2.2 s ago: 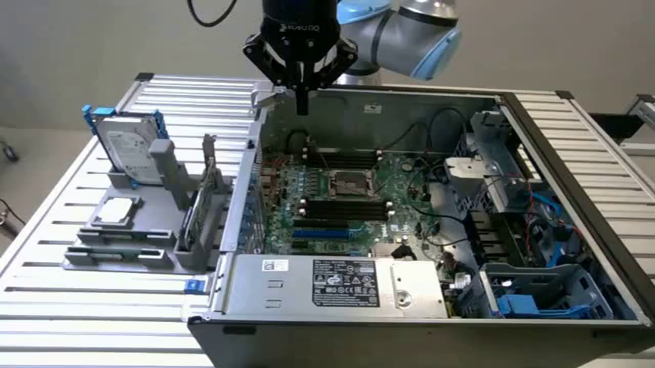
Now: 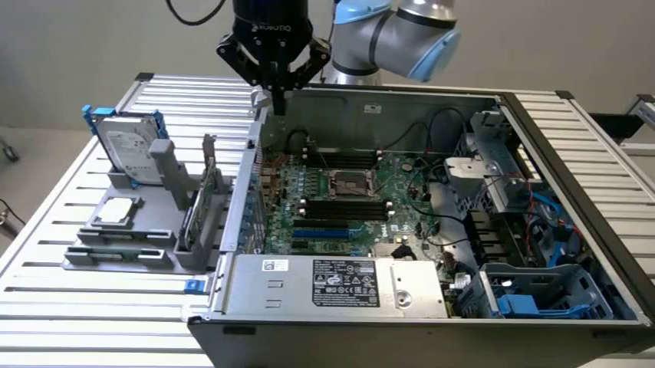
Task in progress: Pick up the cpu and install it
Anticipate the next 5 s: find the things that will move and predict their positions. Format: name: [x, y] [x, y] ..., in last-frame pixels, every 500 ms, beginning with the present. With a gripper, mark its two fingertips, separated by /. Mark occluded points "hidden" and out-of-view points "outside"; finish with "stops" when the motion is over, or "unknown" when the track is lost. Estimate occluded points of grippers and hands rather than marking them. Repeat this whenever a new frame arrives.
gripper: [283, 113]/[283, 112] [266, 114]/[265, 114] [249, 116]/[248, 116] [232, 118]/[232, 118] [216, 120]/[216, 120] [200, 121]/[199, 121] [184, 122]/[183, 122] [167, 123]/[167, 123] [152, 124]/[151, 124] [136, 125]/[136, 125] [122, 127]/[121, 127]

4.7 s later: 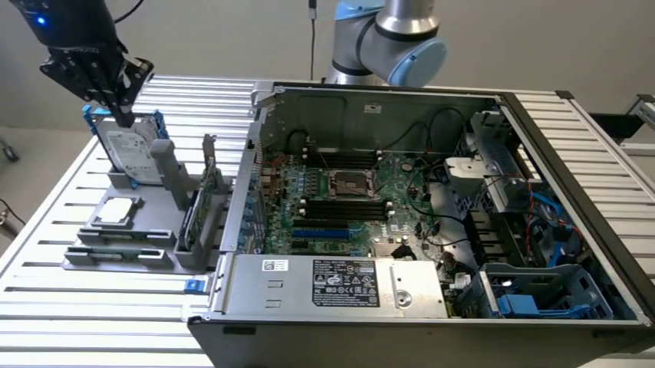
gripper: [130, 126]/[130, 126] [116, 128]/[116, 128] [103, 131]/[102, 131] [92, 132]/[92, 132] [92, 132]/[92, 132] [92, 132]/[92, 132] [94, 132]/[90, 132] [102, 134]/[83, 133] [109, 139]/[78, 137] [112, 145]/[79, 143] [114, 151]/[80, 149]

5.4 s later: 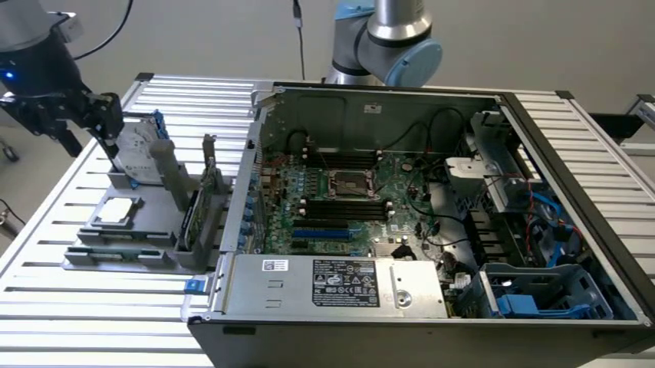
gripper: [114, 156]/[80, 155] [115, 162]/[81, 162] [116, 168]/[82, 169] [117, 174]/[83, 175] [121, 179]/[81, 181] [122, 184]/[83, 186] [124, 189]/[86, 190] [127, 192]/[89, 194] [129, 196]/[91, 198] [131, 200]/[94, 201] [132, 203]/[95, 205]

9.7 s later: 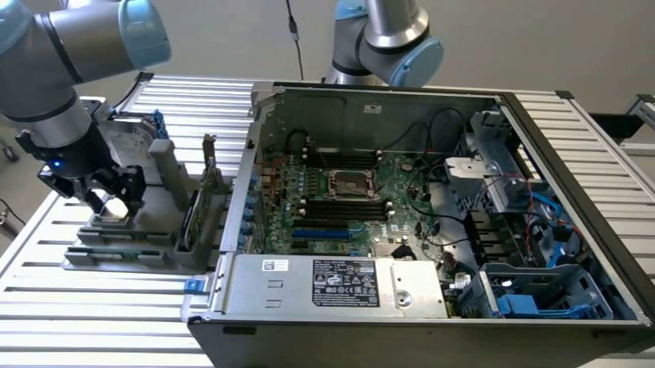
silver square CPU: [116, 210] [116, 210] [116, 210] [116, 210] [116, 210] [110, 200] [104, 190] [99, 180] [94, 169] [95, 158] [102, 147]
gripper: [136, 212]/[101, 211] [134, 212]/[104, 212] [133, 212]/[105, 212] [132, 213]/[105, 212] [132, 212]/[105, 212] [128, 205]/[100, 205] [123, 196]/[94, 195] [118, 185]/[89, 185] [115, 174]/[85, 174] [116, 164]/[84, 163] [124, 152]/[91, 151]

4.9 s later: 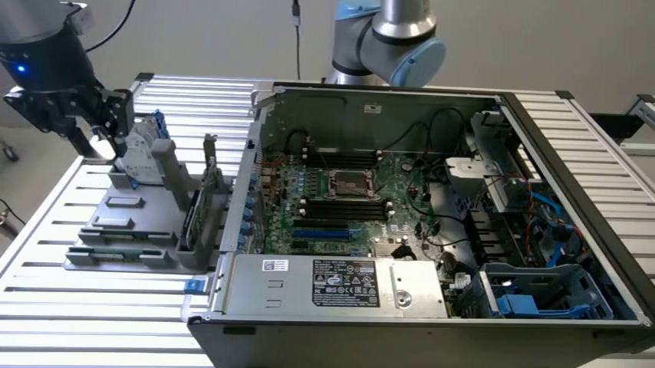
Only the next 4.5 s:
silver square CPU: [100, 149] [111, 138] [122, 128] [133, 119] [150, 118] [168, 117] [185, 116] [203, 116] [222, 116] [239, 116]
gripper: [122, 155]/[90, 154] [132, 143]/[99, 141] [143, 131]/[109, 130] [157, 123]/[122, 122] [173, 120]/[138, 118] [189, 118]/[154, 116] [207, 118]/[172, 116] [225, 118]/[190, 116] [242, 118]/[208, 116] [259, 117]/[225, 116]

